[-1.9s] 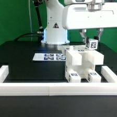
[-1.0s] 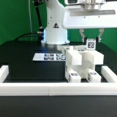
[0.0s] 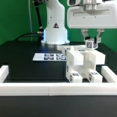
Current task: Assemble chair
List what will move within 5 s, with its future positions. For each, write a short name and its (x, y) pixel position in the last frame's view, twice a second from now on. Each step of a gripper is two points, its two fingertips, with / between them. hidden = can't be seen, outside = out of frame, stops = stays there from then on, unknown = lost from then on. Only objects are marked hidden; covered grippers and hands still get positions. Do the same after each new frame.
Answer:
white chair assembly: (83, 63) (83, 63) (84, 63) (84, 63) (84, 63) (84, 63) (84, 63) (84, 63) (84, 63) (84, 63) (85, 63)
gripper: (89, 42)/(96, 42) (91, 42)/(96, 42) (87, 42)/(101, 43) (87, 42)/(105, 42) (86, 42)/(105, 42) (85, 43)/(103, 42) (90, 42)/(98, 42) (90, 42)/(98, 42) (90, 42)/(98, 42) (90, 42)/(98, 42) (91, 42)/(98, 42)

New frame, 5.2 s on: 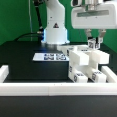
white cube nut with markers: (94, 44) (95, 44) (95, 45) (95, 45) (95, 45) (95, 45) (95, 45) (96, 45) (96, 45) (97, 45) (98, 45)
white chair assembly: (86, 63) (87, 63) (87, 63) (87, 63) (87, 63) (87, 63) (87, 63) (87, 63) (88, 63) (89, 63) (89, 63)
gripper: (92, 42)/(98, 42) (93, 42)/(98, 43) (91, 41)/(103, 43) (88, 42)/(106, 42) (87, 42)/(106, 42) (90, 43)/(102, 42) (92, 42)/(100, 42) (92, 42)/(101, 42) (92, 42)/(100, 42) (94, 42)/(100, 42) (95, 42)/(100, 43)

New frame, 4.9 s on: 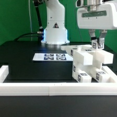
white cube nut with markers: (98, 45) (99, 45) (99, 45) (99, 45) (99, 45) (99, 45) (99, 45) (99, 45) (99, 45) (100, 45) (101, 45)
gripper: (95, 42)/(100, 43) (96, 42)/(100, 43) (93, 42)/(106, 43) (90, 43)/(109, 43) (89, 44)/(108, 43) (94, 43)/(104, 43) (95, 43)/(103, 43) (95, 43)/(103, 43) (97, 43)/(103, 44) (99, 43)/(104, 44) (97, 42)/(108, 44)

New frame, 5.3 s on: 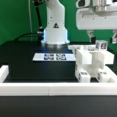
gripper: (95, 42)/(111, 43) (92, 43)/(112, 43) (91, 44)/(110, 43) (97, 44)/(105, 44) (97, 44)/(105, 44) (97, 44)/(105, 44) (98, 43)/(105, 44) (100, 43)/(105, 44) (101, 43)/(104, 44) (99, 42)/(108, 45) (96, 44)/(113, 45)

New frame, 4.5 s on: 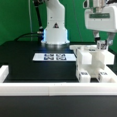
gripper: (99, 42)/(108, 45) (96, 44)/(113, 45) (94, 45)/(113, 45) (95, 45)/(111, 44) (99, 45)/(107, 45) (99, 45)/(108, 45) (101, 44)/(108, 45) (102, 44)/(107, 45) (103, 44)/(106, 46) (99, 44)/(109, 46) (96, 44)/(113, 45)

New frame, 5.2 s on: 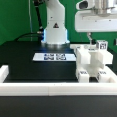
gripper: (95, 45)/(114, 45) (94, 45)/(114, 44) (98, 45)/(109, 44) (99, 45)/(107, 44) (98, 45)/(107, 45) (95, 42)/(113, 42) (93, 34)/(112, 33) (93, 35)/(112, 34) (89, 36)/(106, 35) (88, 37)/(105, 36) (86, 39)/(102, 38)

